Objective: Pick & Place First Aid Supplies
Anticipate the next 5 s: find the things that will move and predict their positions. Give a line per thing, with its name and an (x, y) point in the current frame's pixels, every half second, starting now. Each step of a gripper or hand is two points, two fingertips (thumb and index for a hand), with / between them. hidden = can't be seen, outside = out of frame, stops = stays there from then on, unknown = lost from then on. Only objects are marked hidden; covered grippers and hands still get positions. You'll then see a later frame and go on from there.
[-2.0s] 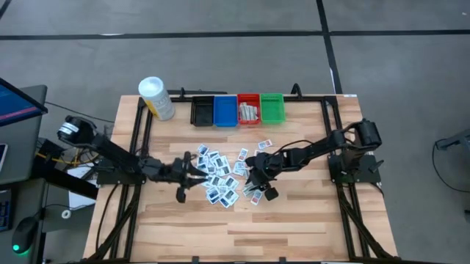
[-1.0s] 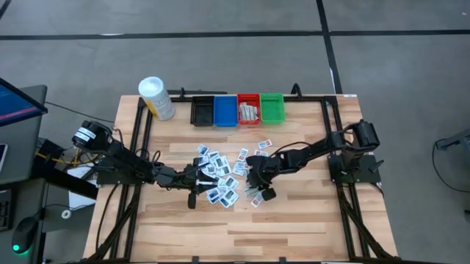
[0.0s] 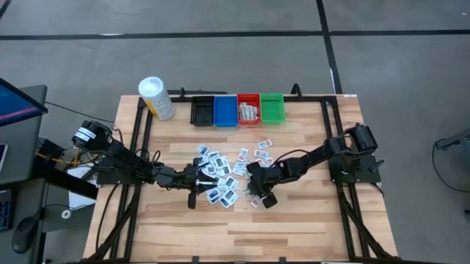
wrapped adhesive bandage: (251, 191) (251, 191) (251, 191) (251, 191) (251, 191) (251, 190) (251, 189) (251, 188) (250, 187) (250, 177) (250, 173)
wrapped adhesive bandage: hidden hidden (252, 188) hidden hidden hidden hidden hidden (251, 186) (251, 177) (251, 173)
robot's right gripper: (252, 194)/(250, 189) (252, 192)/(249, 187) (249, 189)/(247, 184) (250, 190)/(248, 185) (250, 189)/(250, 189) (249, 188)/(249, 187) (249, 190)/(247, 185) (250, 187)/(248, 184) (249, 185)/(249, 185) (245, 178)/(245, 178) (246, 173)/(246, 173)

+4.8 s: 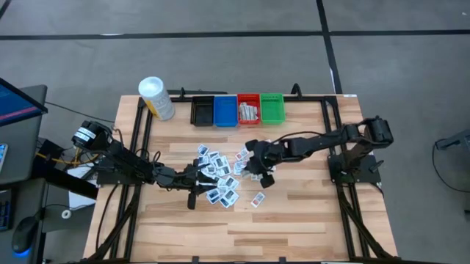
wrapped adhesive bandage: (250, 172) (251, 175) (252, 178) (253, 182) (253, 183) hidden hidden hidden hidden hidden hidden
robot's right gripper: (245, 170)/(245, 170) (248, 175)/(248, 175) (248, 176)/(248, 176) (249, 177)/(248, 174) (248, 187)/(247, 184) (244, 188)/(243, 185) (244, 191)/(241, 183) (246, 191)/(243, 184) stops

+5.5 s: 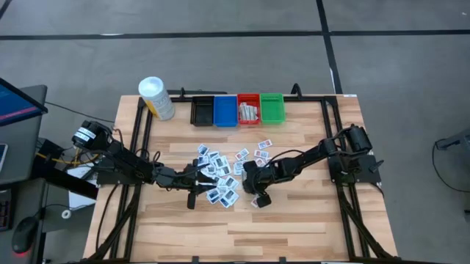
wrapped adhesive bandage: (245, 177) (244, 175) (242, 170) (242, 153) (243, 130) (244, 105) (243, 107) stops
human hand: outside outside outside outside outside (276, 263)/(288, 260) (270, 259)/(281, 252) outside outside outside outside
robot's right gripper: (245, 188)/(245, 188) (245, 187)/(245, 187) (244, 183)/(244, 183) (244, 165)/(244, 165) (245, 136)/(245, 136) (245, 115)/(245, 115) (245, 111)/(245, 109) (246, 131)/(245, 128) (250, 168)/(248, 165) (253, 183)/(251, 180) (250, 186)/(247, 182)

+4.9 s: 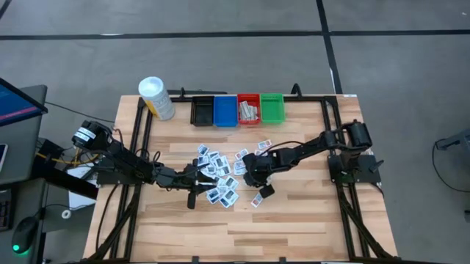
wrapped adhesive bandage: hidden hidden hidden hidden (253, 176) (249, 158) (246, 126) (250, 110) stops
robot's right gripper: (250, 186)/(248, 182) (250, 187)/(246, 181) (250, 186)/(248, 182) (249, 185)/(248, 184) (249, 184)/(249, 184) (244, 162)/(244, 162) (238, 124)/(238, 124) (243, 107)/(243, 107) (245, 107)/(245, 107) (244, 108)/(247, 104) (234, 134)/(234, 130)

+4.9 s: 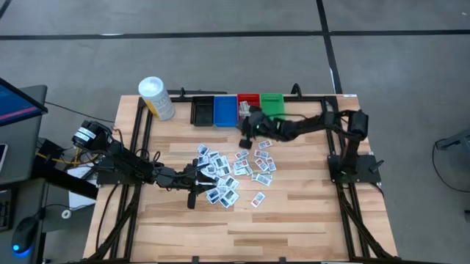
wrapped adhesive bandage: (251, 172) (251, 172) hidden hidden hidden hidden hidden (251, 172) hidden (245, 162) (241, 144)
robot's right gripper: (236, 127)/(237, 123) (241, 157)/(241, 154) (252, 177)/(251, 173) (252, 179)/(252, 171) (256, 182)/(255, 172) (255, 181)/(254, 173) (255, 183)/(254, 175) (253, 180)/(253, 175) (249, 179)/(249, 175) (240, 173)/(239, 168) (233, 147)/(233, 143)

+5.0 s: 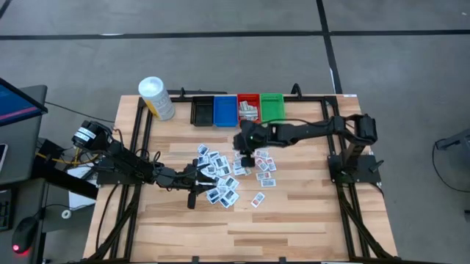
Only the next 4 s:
wrapped adhesive bandage: (241, 144) (243, 123) (245, 106) stops
robot's right gripper: (233, 147)/(233, 143) (234, 104)/(236, 100) (241, 99)/(244, 96) (240, 105)/(245, 98) (241, 114)/(245, 106) (236, 154)/(236, 144) (248, 179)/(246, 169) (250, 178)/(248, 170) (250, 176)/(250, 174)

